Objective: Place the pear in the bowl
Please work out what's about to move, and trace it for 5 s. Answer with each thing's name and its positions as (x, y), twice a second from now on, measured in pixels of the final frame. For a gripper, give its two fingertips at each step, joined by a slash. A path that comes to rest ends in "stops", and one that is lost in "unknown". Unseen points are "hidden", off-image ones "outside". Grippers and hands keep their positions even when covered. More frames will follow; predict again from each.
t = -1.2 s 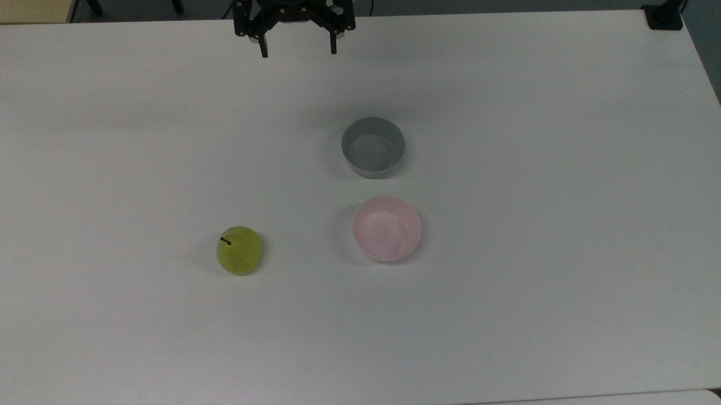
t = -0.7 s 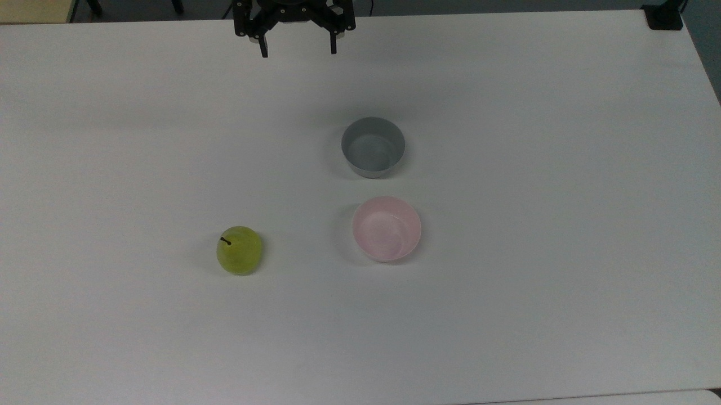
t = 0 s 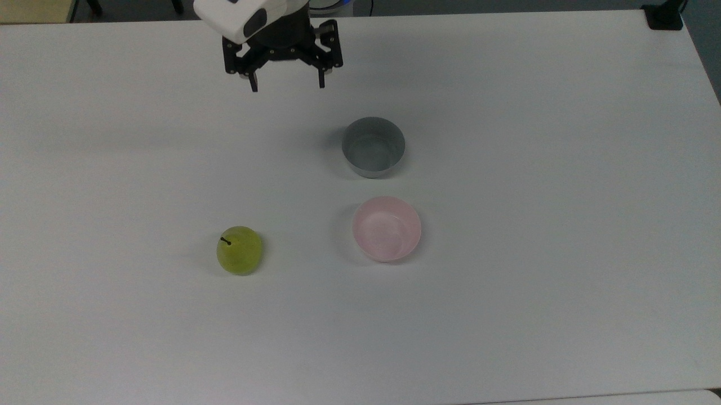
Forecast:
green pear: (240, 251) (240, 251) (240, 251) (240, 251) (240, 251) (240, 251) (238, 252) (234, 253) (223, 235) (216, 223) (250, 224)
gripper: (258, 88)/(318, 85) (236, 142)/(295, 141) (221, 192)/(278, 192) (216, 229)/(270, 229) (212, 240)/(264, 240) (212, 243)/(264, 243) (218, 250)/(259, 250) (216, 251)/(258, 251) (201, 234)/(246, 236) (193, 220)/(241, 222) (204, 221)/(252, 223)

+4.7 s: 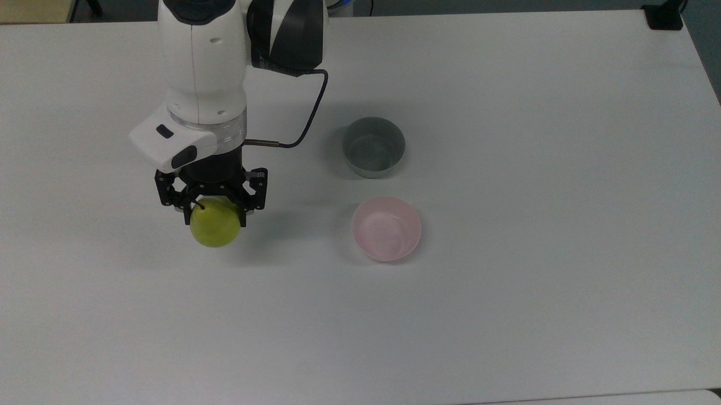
green pear: (215, 222) (280, 226) (363, 218) (389, 210) (389, 206) (386, 208) (384, 216) (386, 220) stops
gripper: (193, 220)/(241, 222) (255, 226)/(303, 226) (339, 217)/(384, 217) (368, 209)/(412, 208) (373, 204)/(416, 203) (365, 207)/(406, 206) (364, 215)/(404, 213) (366, 219)/(407, 216) (362, 218)/(410, 215) (362, 218)/(410, 215) (351, 180)/(406, 182)

